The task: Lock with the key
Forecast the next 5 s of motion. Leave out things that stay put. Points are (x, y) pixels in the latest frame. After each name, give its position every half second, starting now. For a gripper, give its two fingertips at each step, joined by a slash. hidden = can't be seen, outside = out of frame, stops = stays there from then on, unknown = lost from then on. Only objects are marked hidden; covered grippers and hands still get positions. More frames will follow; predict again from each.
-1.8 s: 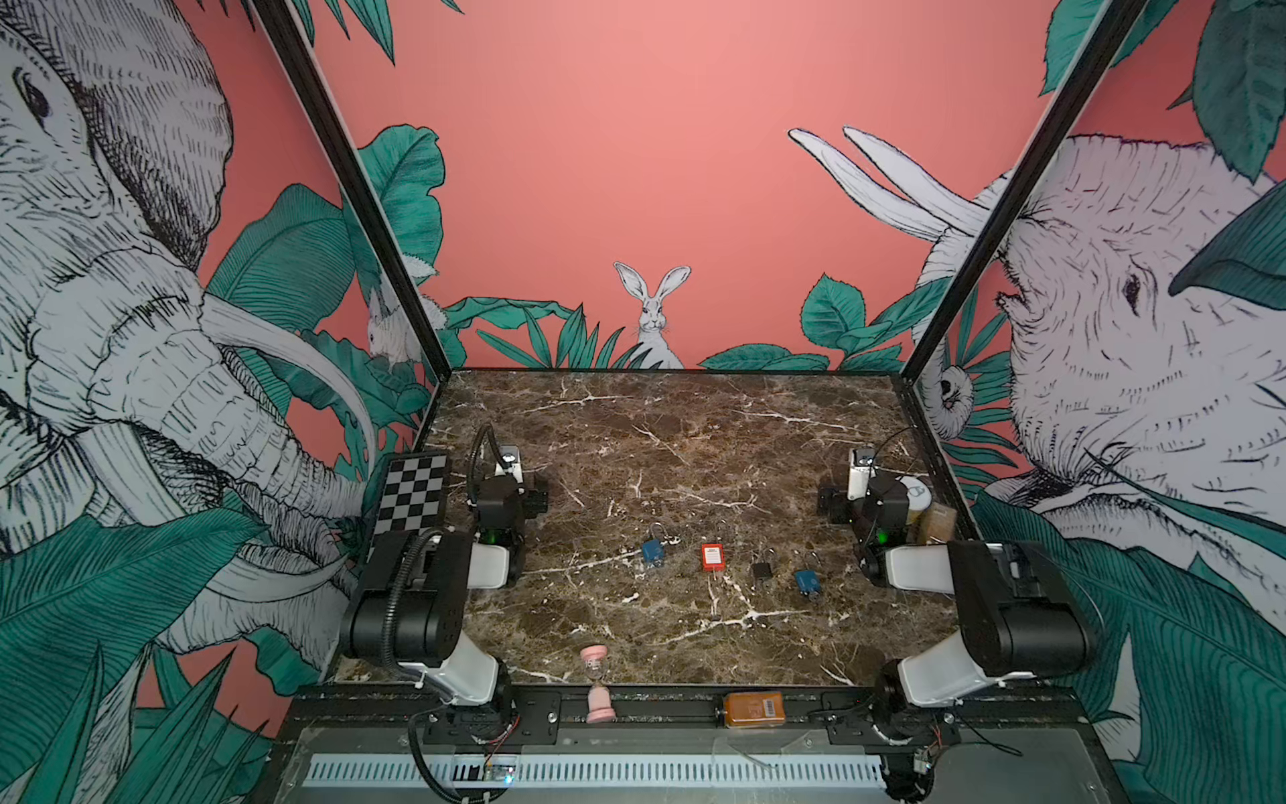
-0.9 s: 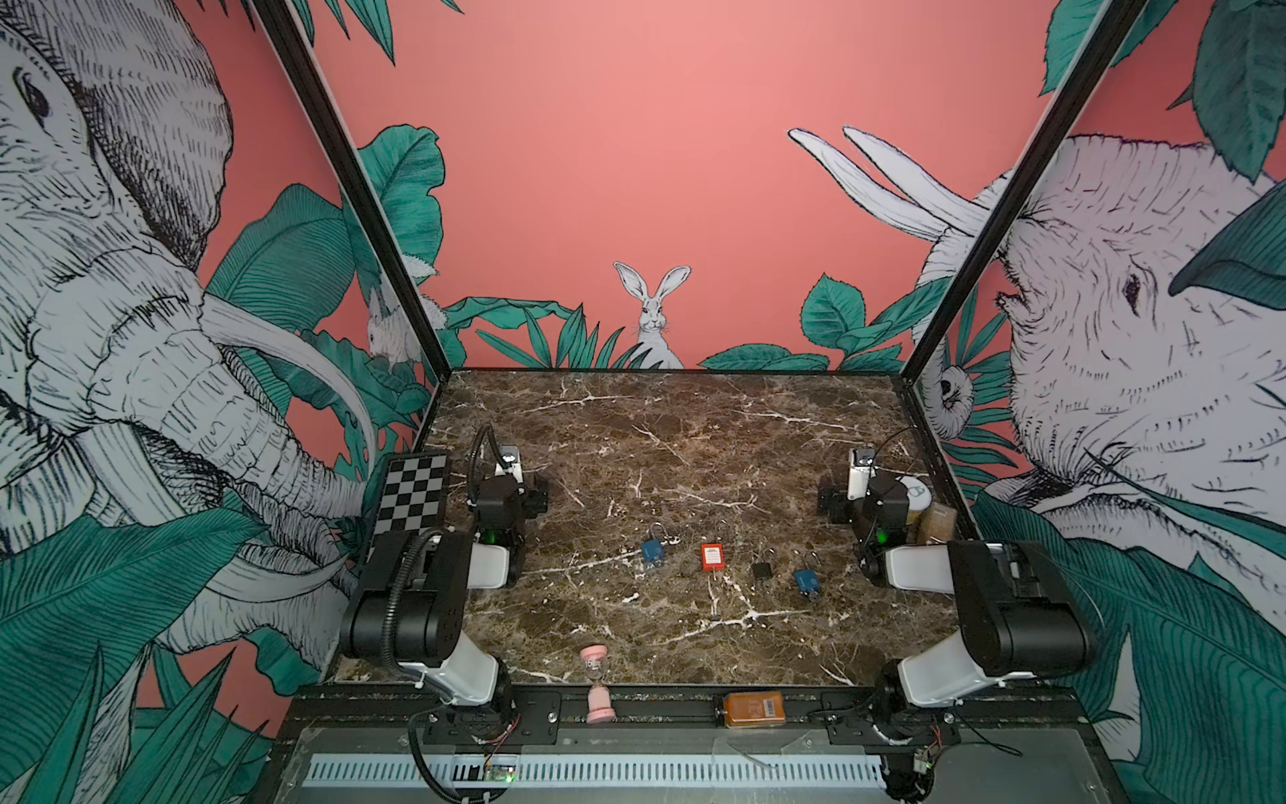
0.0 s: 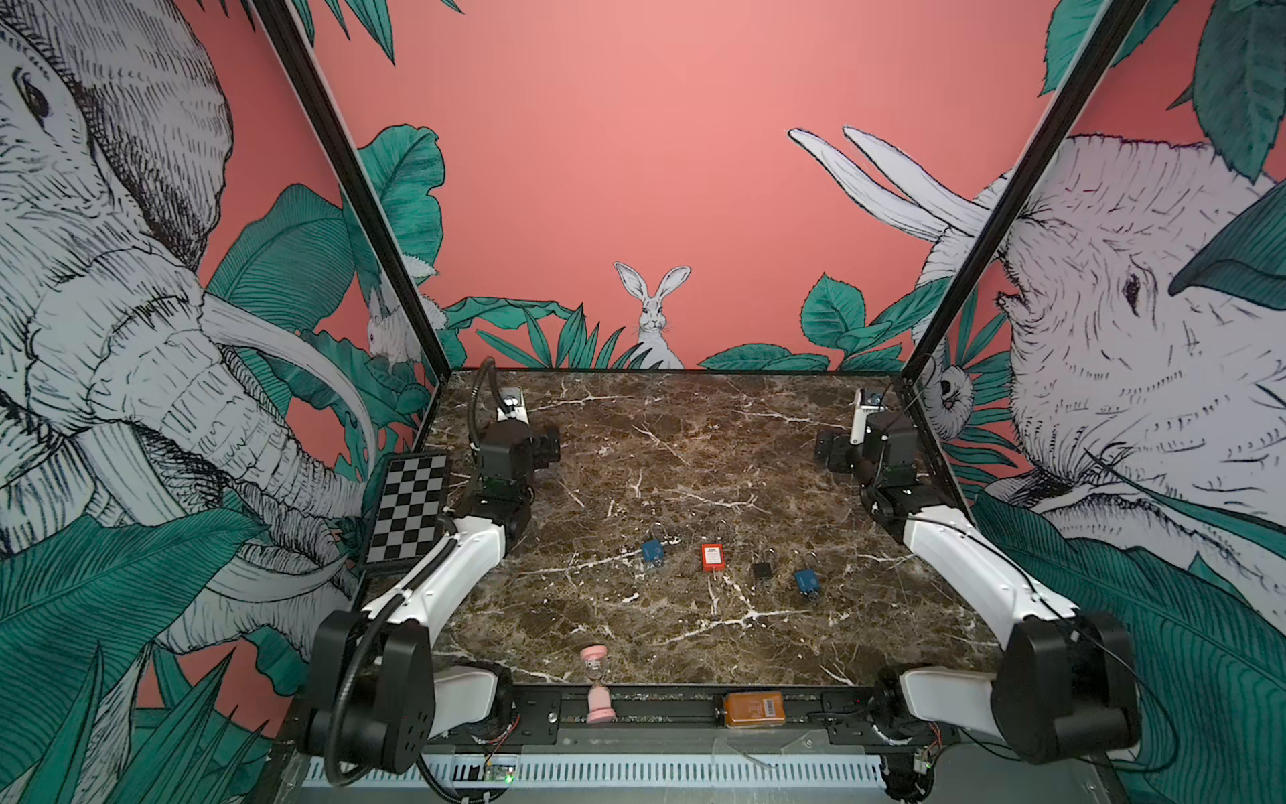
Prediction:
left gripper: (557, 454)/(557, 438) (601, 502)/(603, 481) (623, 518)/(625, 496) (641, 529)/(645, 507) (647, 533)/(651, 511) (648, 534)/(652, 512) (655, 530)/(659, 510) (666, 520)/(670, 503) (680, 509)/(682, 493) stops
right gripper: (820, 456)/(820, 440) (799, 538)/(799, 515) (797, 566)/(797, 541) (797, 586)/(797, 560) (795, 592)/(795, 568) (794, 590)/(794, 572) (761, 555)/(761, 541) (715, 519)/(715, 509) (687, 526)/(687, 516) (681, 527)/(681, 517) (676, 528)/(676, 518)

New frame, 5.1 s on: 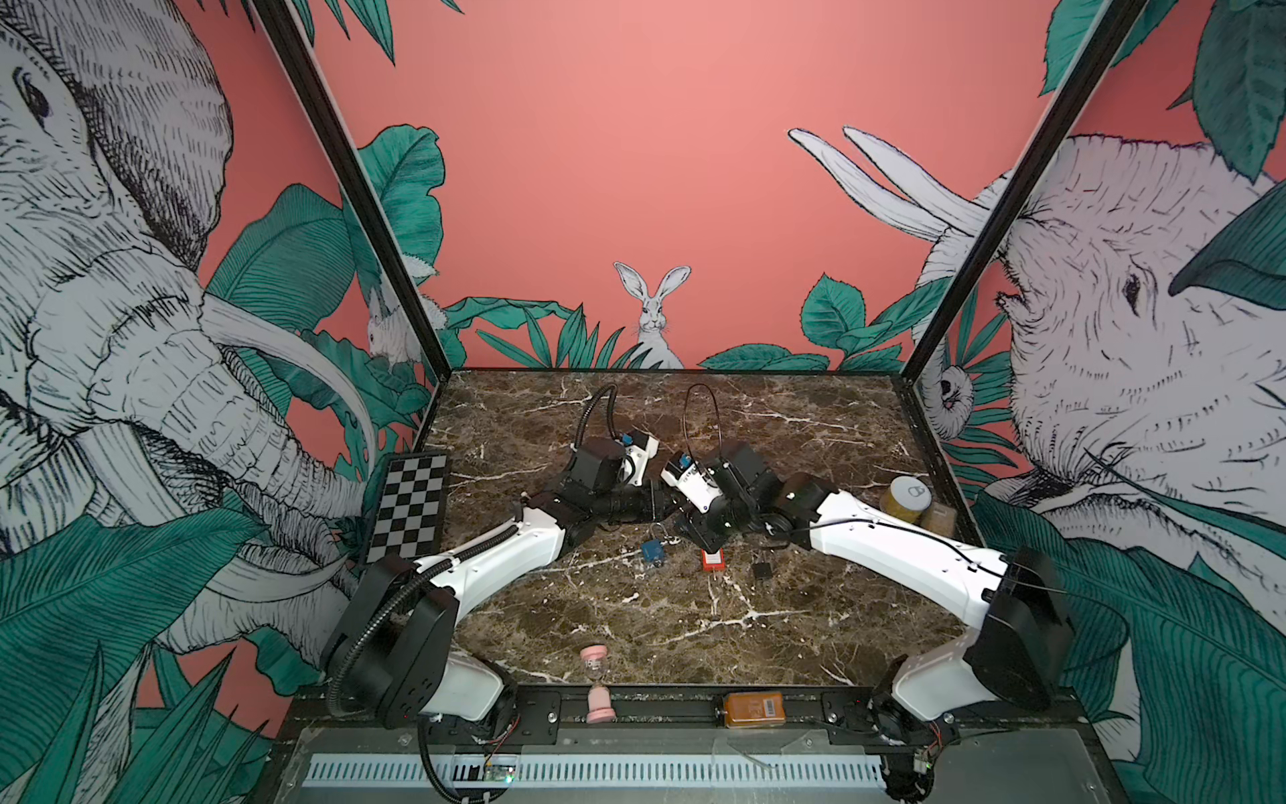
blue padlock: hidden hidden (674, 476) (683, 445) (687, 433) (689, 428) (693, 434) (729, 438) (729, 473) (725, 466) (723, 461)
left gripper: (685, 509)/(687, 492) (685, 505)/(687, 488) (664, 468)/(666, 452) (670, 438)/(670, 424) (672, 428)/(671, 414) (673, 424)/(671, 410) (673, 424)/(671, 410) (663, 429)/(665, 414) (688, 464)/(692, 454) (709, 472)/(709, 464) (708, 468)/(708, 462)
right gripper: (675, 529)/(675, 519) (671, 525)/(671, 515) (702, 473)/(697, 460) (695, 451)/(694, 442) (691, 442)/(693, 433) (689, 437)/(693, 428) (693, 442)/(697, 432) (732, 447)/(733, 437) (733, 479)/(733, 470) (731, 472)/(731, 464) (729, 467)/(729, 459)

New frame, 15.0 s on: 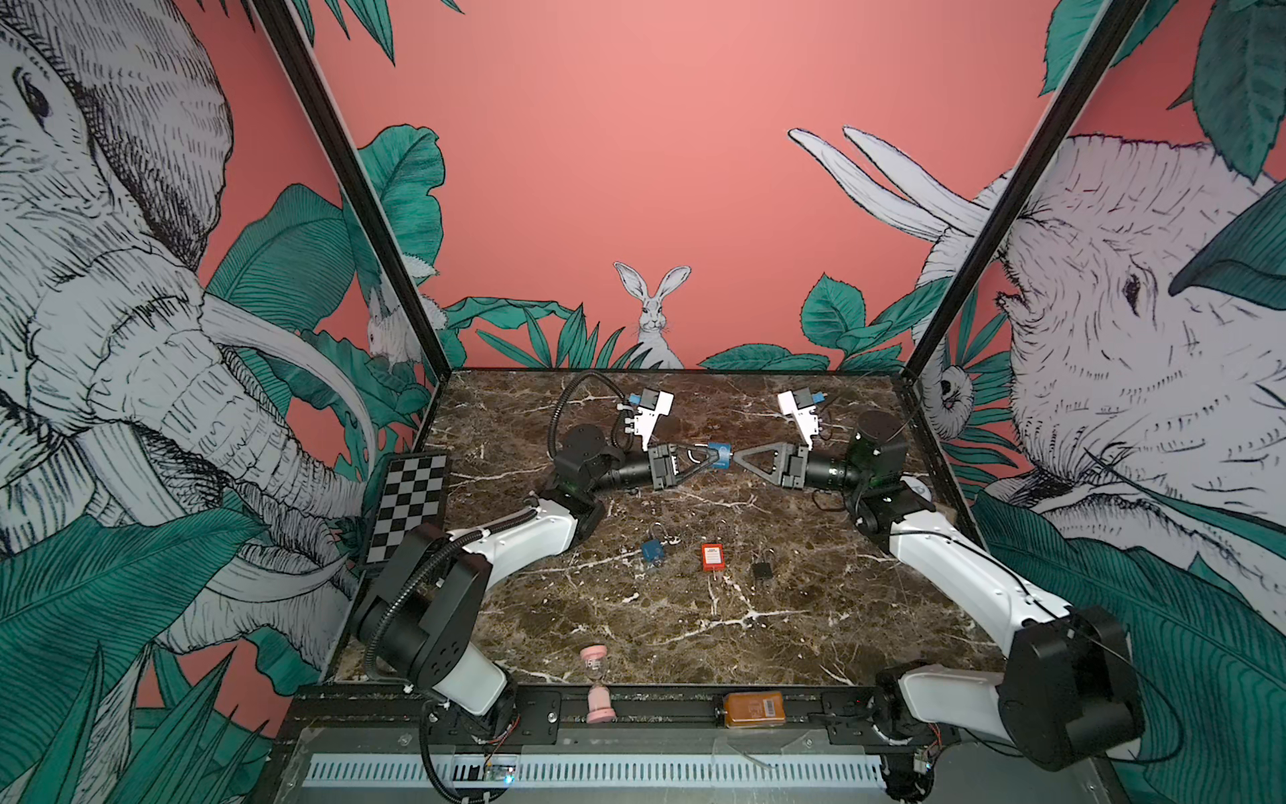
blue padlock: (717, 456) (711, 452) (704, 448) (703, 446) (735, 470) (772, 503) (776, 514) (780, 525) stops
small silver key: (735, 456) (737, 454) (738, 452) (745, 450) (790, 503) hidden hidden hidden hidden hidden hidden
left gripper: (717, 458)/(715, 448) (711, 455)/(708, 444) (704, 451)/(701, 440) (703, 450)/(701, 438) (737, 472)/(737, 464) (770, 505)/(776, 496) (773, 515)/(780, 508) (777, 526)/(784, 519) (780, 535)/(788, 529) (771, 518)/(784, 514) (757, 497)/(771, 485)
right gripper: (735, 458)/(735, 452) (740, 457)/(740, 452) (744, 455)/(744, 451) (753, 454)/(753, 450) (792, 507)/(794, 500) (810, 525)/(812, 519) (805, 526)/(807, 520) (801, 527)/(803, 521) (798, 529)/(800, 523) (803, 524)/(801, 511) (796, 511)/(792, 492)

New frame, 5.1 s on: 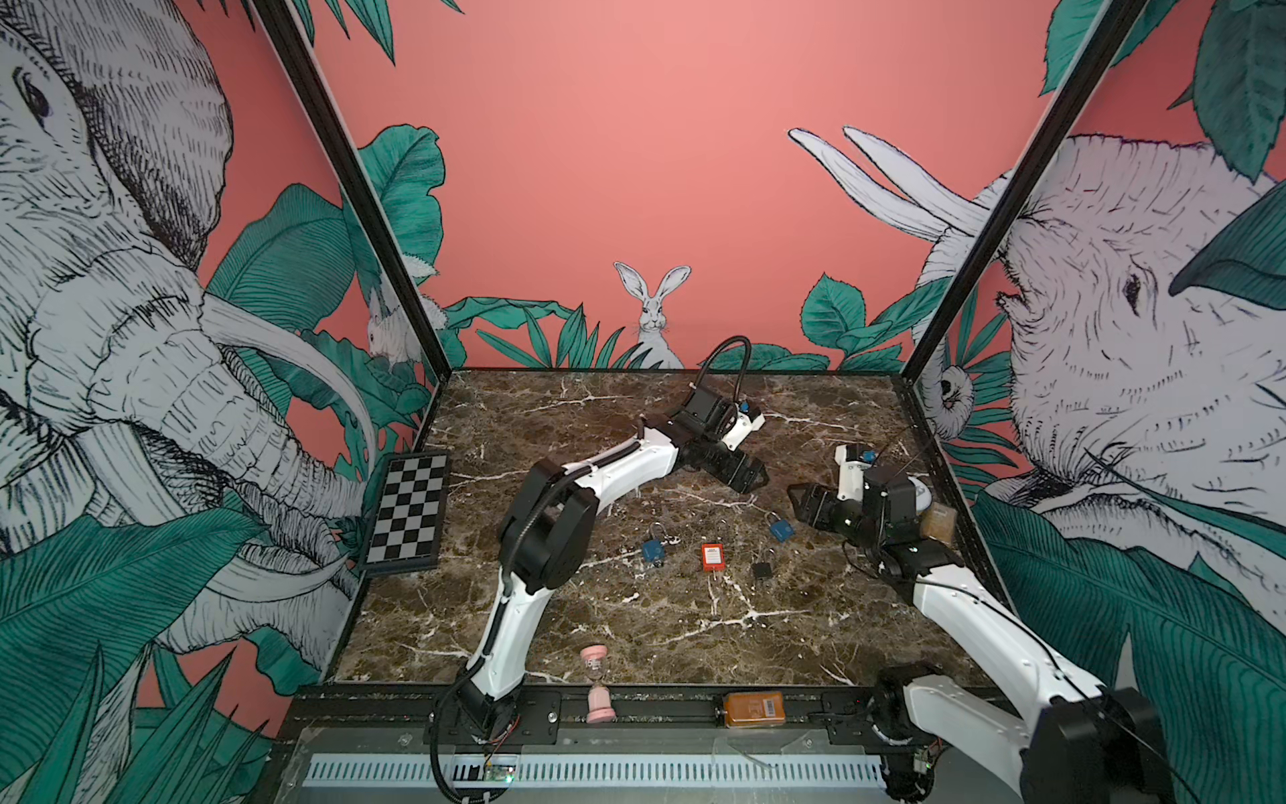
left gripper: (753, 492)/(768, 478) (707, 521)/(723, 494) (681, 541)/(695, 511) (683, 544)/(698, 515) (686, 548)/(701, 519) (687, 551)/(703, 523) (687, 552)/(703, 524) (686, 555)/(703, 527) (685, 559)/(703, 531) (688, 558)/(706, 530) (697, 555)/(713, 529)
right gripper: (794, 509)/(790, 488) (758, 539)/(752, 511) (758, 571)/(752, 533) (756, 575)/(751, 541) (755, 579)/(750, 550) (753, 583)/(749, 557) (752, 584)/(748, 560) (749, 582)/(745, 562) (745, 579)/(741, 565) (742, 574)/(737, 562) (737, 567)/(731, 553)

